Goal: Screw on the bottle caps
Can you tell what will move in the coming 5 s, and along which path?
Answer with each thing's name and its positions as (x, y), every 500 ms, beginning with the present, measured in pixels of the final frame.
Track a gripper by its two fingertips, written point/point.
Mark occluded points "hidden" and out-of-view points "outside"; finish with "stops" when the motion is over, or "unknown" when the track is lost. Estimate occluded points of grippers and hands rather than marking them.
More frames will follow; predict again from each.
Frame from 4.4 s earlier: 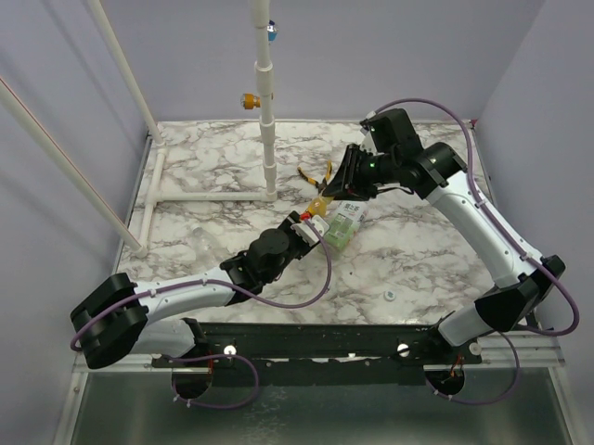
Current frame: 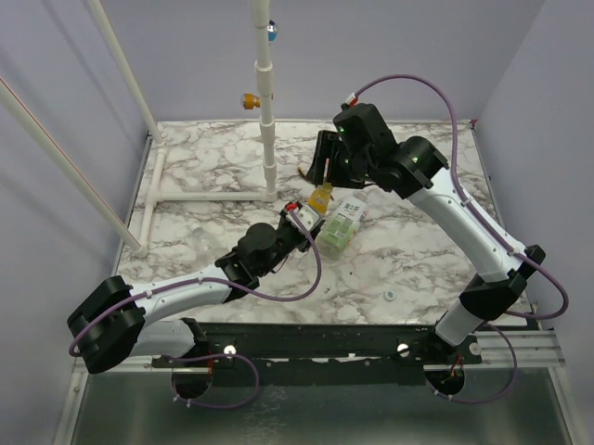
robot's left gripper: (314, 208)/(325, 218) (314, 209)/(324, 219) (313, 213)/(323, 224) (316, 220)/(326, 231) (317, 219)/(326, 230) (318, 218)/(328, 229) (319, 219)/(328, 230) (320, 221)/(329, 231) (322, 207)/(332, 216) (316, 203)/(328, 210) (313, 197)/(325, 204)
robot's right gripper: (309, 176)/(333, 179) (312, 165)/(346, 165) (334, 160)/(352, 157) (326, 184)/(334, 178) (323, 185)/(333, 179) (323, 187)/(332, 181) (325, 187)/(330, 184) (324, 185)/(330, 182) (326, 166)/(333, 165) (325, 161)/(334, 162) (323, 155)/(332, 156)

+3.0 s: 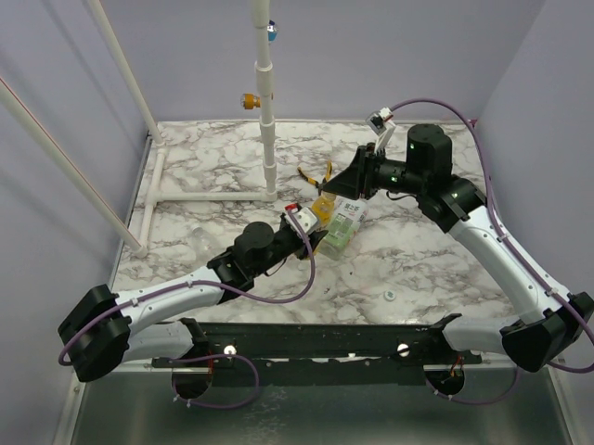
yellow juice bottle: (317, 222) (317, 220) (318, 215) (318, 212) (316, 209) (314, 208) (312, 209) (311, 211) (309, 215) (311, 226) (313, 233)
robot's left gripper: (319, 219)/(328, 230) (320, 221)/(329, 231) (322, 208)/(332, 217) (317, 203)/(328, 211) (314, 197)/(325, 204) (313, 197)/(324, 204) (311, 197)/(322, 204) (311, 198)/(322, 206) (313, 205)/(324, 214) (318, 220)/(327, 231) (318, 224)/(326, 235)
robot's right gripper: (325, 186)/(330, 184) (324, 185)/(330, 182) (325, 166)/(332, 166) (326, 161)/(334, 162) (324, 155)/(332, 156) (321, 156)/(332, 159) (316, 164)/(332, 167) (316, 166)/(337, 170) (314, 169)/(339, 167) (313, 181)/(336, 172) (306, 192)/(325, 180)

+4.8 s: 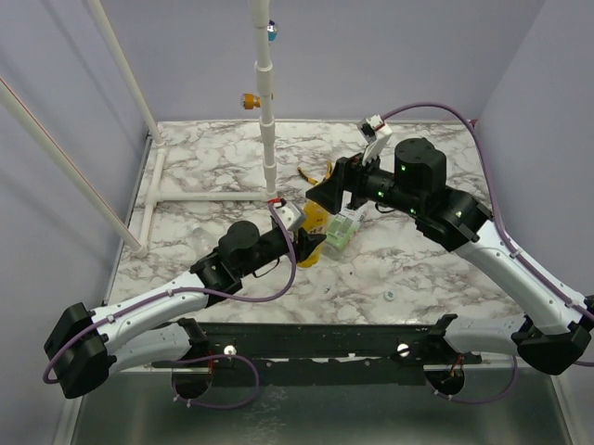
yellow juice bottle: (313, 233) (313, 233) (313, 233) (315, 233) (316, 226) (318, 218) (318, 215) (318, 214) (316, 216) stops
robot's left gripper: (317, 224)/(326, 234) (318, 225)/(327, 235) (318, 225)/(327, 236) (319, 226)/(328, 236) (322, 220)/(330, 230) (322, 209)/(332, 218) (319, 203)/(329, 211) (319, 205)/(329, 212) (318, 207)/(328, 215) (318, 209)/(329, 217) (317, 213)/(328, 221)
robot's right gripper: (308, 192)/(328, 181) (305, 192)/(322, 182) (308, 190)/(323, 182) (315, 188)/(323, 185) (321, 180)/(330, 178) (326, 169)/(335, 169) (322, 162)/(331, 164) (321, 165)/(332, 166) (318, 168)/(332, 169) (318, 172)/(331, 173) (318, 177)/(332, 177)

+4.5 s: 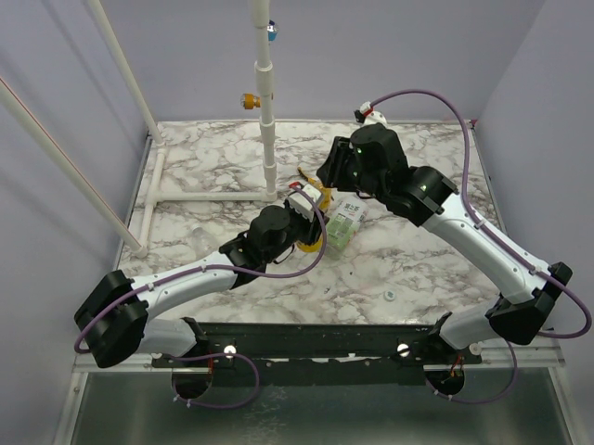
yellow juice bottle: (316, 218) (315, 219) (314, 221) (313, 220) (312, 220) (310, 227) (311, 237) stops
robot's left gripper: (318, 209)/(329, 217) (317, 213)/(328, 221) (316, 212)/(326, 221) (316, 213)/(326, 222) (316, 210)/(326, 219) (315, 220)/(325, 229) (316, 234)/(324, 244) stops
robot's right gripper: (318, 172)/(331, 173) (318, 177)/(332, 177) (313, 178)/(331, 177) (308, 178)/(331, 178) (311, 178)/(337, 179) (311, 179)/(339, 172) (323, 181)/(341, 171) (318, 198)/(325, 188) stops

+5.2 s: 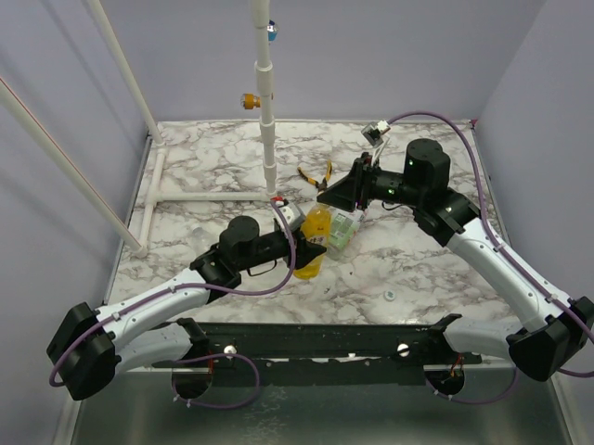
yellow juice bottle: (313, 240) (315, 231) (311, 221) (309, 218) (306, 215) (309, 228) (312, 243) (312, 246) (312, 249) stops
robot's left gripper: (320, 237)/(327, 247) (319, 225)/(328, 235) (313, 213)/(323, 221) (305, 207)/(316, 214) (305, 205)/(317, 212) (303, 218)/(314, 225) (319, 237)/(326, 248) (320, 244)/(326, 255) stops
robot's right gripper: (319, 197)/(324, 192) (319, 185)/(324, 183) (315, 175)/(323, 174) (309, 170)/(318, 171) (306, 173)/(329, 176) (307, 188)/(335, 185) (309, 201)/(331, 189) (311, 206)/(324, 196) (311, 206)/(323, 197) (309, 204)/(331, 190) (294, 200)/(312, 189)

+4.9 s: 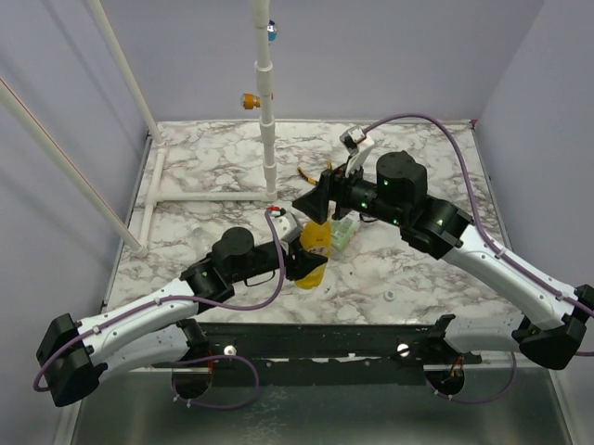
yellow juice bottle: (313, 251) (313, 249) (313, 247) (312, 247) (312, 247) (311, 245) (310, 243) (309, 239) (308, 234) (310, 227) (312, 220)
robot's left gripper: (322, 246)/(328, 257) (321, 244)/(327, 255) (320, 241)/(326, 252) (320, 241)/(325, 252) (320, 240)/(325, 251) (319, 238)/(324, 249) (318, 237)/(324, 248) (317, 236)/(323, 247) (316, 231)/(323, 241) (314, 213)/(322, 222) (315, 211)/(324, 220)
robot's right gripper: (295, 200)/(313, 189) (294, 205)/(308, 195) (296, 204)/(308, 195) (298, 205)/(311, 196) (300, 204)/(312, 195) (303, 204)/(315, 195) (304, 202)/(317, 193) (307, 200)/(317, 193) (309, 192)/(316, 189) (306, 171)/(314, 170) (310, 171)/(320, 170)

